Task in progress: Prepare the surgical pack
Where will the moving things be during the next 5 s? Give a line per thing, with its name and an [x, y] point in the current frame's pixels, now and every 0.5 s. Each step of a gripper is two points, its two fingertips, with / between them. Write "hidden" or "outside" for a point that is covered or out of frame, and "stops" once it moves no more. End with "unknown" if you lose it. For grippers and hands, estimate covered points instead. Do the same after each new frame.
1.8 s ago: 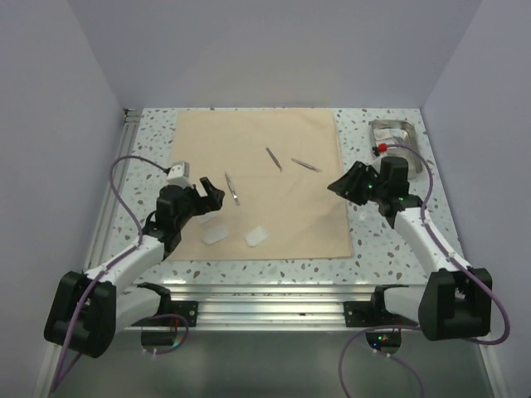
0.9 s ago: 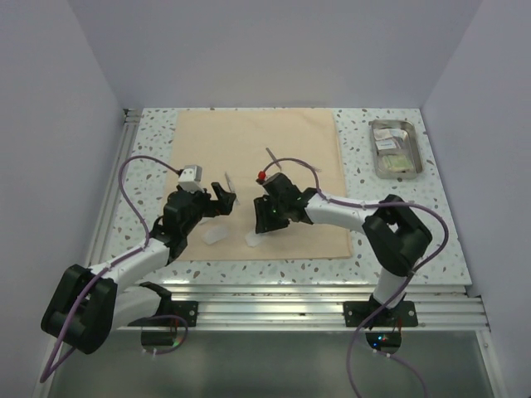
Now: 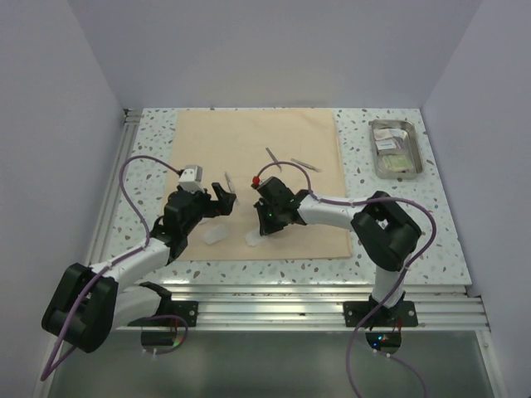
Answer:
white gauze pad: [256, 236] [293, 190] hidden hidden [382, 137] stops
robot's left gripper: [211, 195]/[234, 195] [211, 196]/[235, 196] [211, 195]/[234, 196] [211, 195]/[235, 195] [212, 196]/[236, 196] [213, 196]/[236, 196] [213, 196]/[236, 196] [202, 196]/[226, 193] [181, 198]/[204, 188] stops
robot's right gripper: [261, 233]/[261, 233] [291, 187]/[291, 187] [341, 160]/[341, 160] [366, 141]/[366, 141] [384, 130]/[384, 130] [391, 130]/[392, 132] [388, 135]/[393, 143] [290, 181]/[299, 184] [229, 224]/[238, 221] [219, 231]/[228, 227] [220, 230]/[221, 230]

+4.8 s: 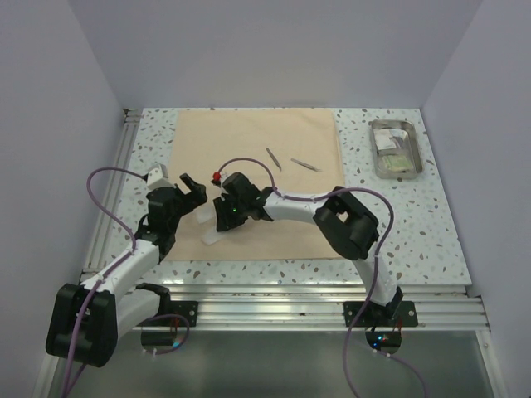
white gauze pad: [215, 235] [260, 198] [322, 149] [390, 131] [395, 129] [388, 134] stops
robot's left gripper: [180, 197]/[203, 186] [180, 198]/[203, 187] [182, 200]/[205, 190] [184, 201]/[207, 191] [188, 203]/[211, 194] [191, 203]/[214, 196] [193, 203]/[217, 196] [195, 202]/[219, 196] [195, 199]/[220, 194] [187, 197]/[211, 190] [172, 201]/[195, 188]
robot's right gripper: [218, 230]/[222, 227] [235, 219]/[235, 219] [333, 142]/[333, 142] [393, 121]/[393, 121] [399, 115]/[399, 115] [395, 120]/[395, 120] [401, 122]/[401, 122] [389, 137]/[390, 139] [395, 129]/[400, 137] [325, 152]/[331, 157] [236, 198]/[245, 198]

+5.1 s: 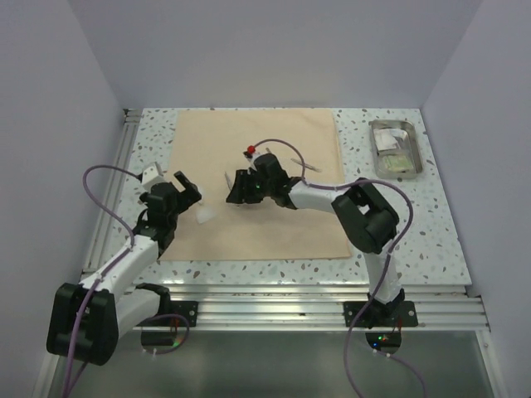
white gauze pad: [206, 215] [206, 215] [206, 215] [219, 204] [282, 166] [355, 139] [386, 136] [393, 137] stops
robot's left gripper: [171, 199]/[194, 186] [169, 200]/[192, 186] [170, 200]/[192, 186] [170, 200]/[193, 187] [172, 201]/[195, 187] [174, 200]/[197, 187] [177, 199]/[200, 187] [181, 199]/[204, 190] [180, 199]/[203, 189] [179, 201]/[201, 190] [184, 192]/[193, 187]
robot's right gripper: [228, 200]/[237, 199] [208, 207]/[217, 206] [205, 212]/[210, 210] [214, 212]/[214, 212] [282, 153]/[282, 153] [384, 146]/[384, 146] [400, 133]/[400, 133] [401, 131]/[401, 134] [402, 136]/[405, 146] [314, 170]/[319, 173] [292, 182]/[298, 185]

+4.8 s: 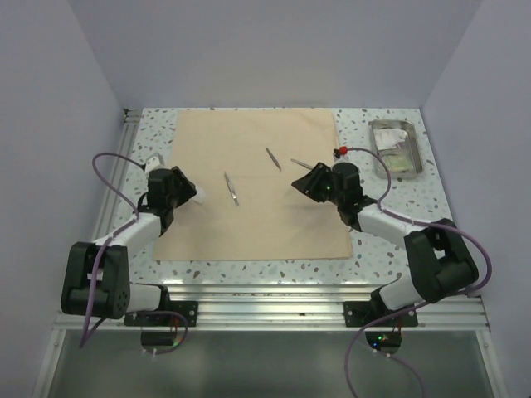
white gauze pad: [198, 196] [198, 196] [199, 195] [211, 197] [240, 204] [254, 206] [259, 206] [274, 196] [346, 169] [387, 157] [388, 153]
robot's left gripper: [180, 193]/[193, 185] [186, 196]/[195, 191] [189, 194]/[189, 194] [196, 187]/[196, 187] [232, 194]/[232, 194] [251, 196]/[251, 196] [253, 197]/[253, 197] [244, 196]/[256, 196] [226, 188]/[244, 188] [213, 195]/[234, 195] [207, 193]/[228, 193]
robot's right gripper: [293, 183]/[299, 186] [292, 182]/[297, 185] [291, 183]/[296, 186] [267, 194]/[274, 195] [257, 197]/[265, 196] [261, 197]/[268, 194] [259, 195]/[261, 194] [265, 190]/[265, 190] [357, 157]/[357, 157] [388, 149]/[388, 149] [399, 148]/[399, 148]

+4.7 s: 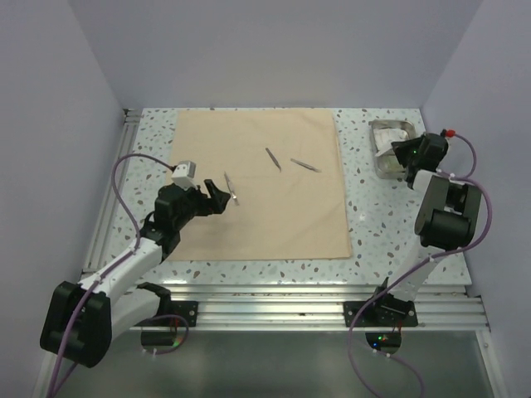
wide steel tweezers: [231, 188] [231, 188] [231, 188] [231, 188] [231, 188] [232, 188] [239, 183] [306, 154] [377, 130] [387, 143] [392, 148]
robot's left gripper: [207, 195]/[229, 194] [206, 194]/[228, 194] [205, 193]/[227, 193] [206, 194]/[228, 194] [194, 198]/[217, 194] [191, 200]/[214, 195] [191, 200]/[214, 195] [193, 201]/[216, 196] [195, 201]/[218, 197] [198, 200]/[221, 197] [201, 201]/[223, 198]
robot's right gripper: [394, 144]/[394, 144] [402, 147]/[406, 157] [386, 141]/[395, 149] [302, 155]/[314, 154] [245, 185]/[258, 179] [230, 192]/[241, 187] [237, 187]/[239, 186] [342, 118]/[344, 118] [375, 130]/[377, 130] [388, 145]/[391, 145] [387, 144]/[398, 146]

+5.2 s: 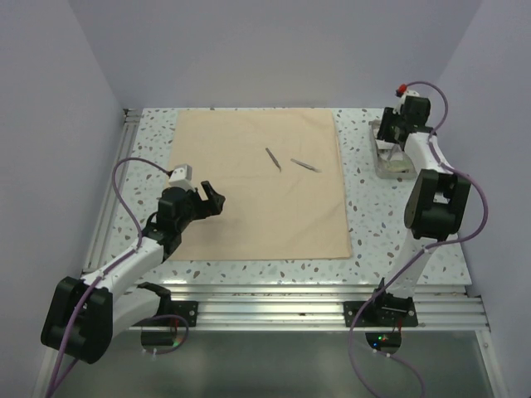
white gauze pad: [385, 138] hidden hidden hidden hidden hidden hidden hidden hidden [359, 167] [359, 167]
white gauze pad: [387, 138] hidden hidden hidden hidden hidden hidden hidden hidden [361, 167] [361, 167]
white gauze pad: [392, 138] hidden hidden hidden hidden hidden hidden hidden hidden [366, 165] [366, 165]
white gauze pad: [392, 155] [392, 155] hidden hidden [368, 186] [368, 186] hidden hidden hidden [368, 186] [368, 186]
wide steel tweezers: [392, 148] [392, 148] hidden hidden hidden [364, 179] hidden hidden hidden [364, 179] [364, 179]
slim steel tweezers: [305, 165] [305, 165] [305, 165] [305, 165] [305, 165] [305, 165] [305, 165] [307, 167] [314, 158] [337, 154] [363, 173]
metal tray with packets: [396, 149] [395, 150] [391, 154] [379, 167] [371, 179] stops
robot's right gripper: [379, 135]/[388, 136] [370, 150]/[379, 151] [370, 160]/[372, 160] [356, 173]/[357, 173] [346, 189]/[353, 189] [312, 173]/[329, 168] [302, 161]/[313, 154] [309, 167]/[316, 161] [310, 169]/[311, 169] [357, 148]/[359, 148] [367, 179]/[372, 179]

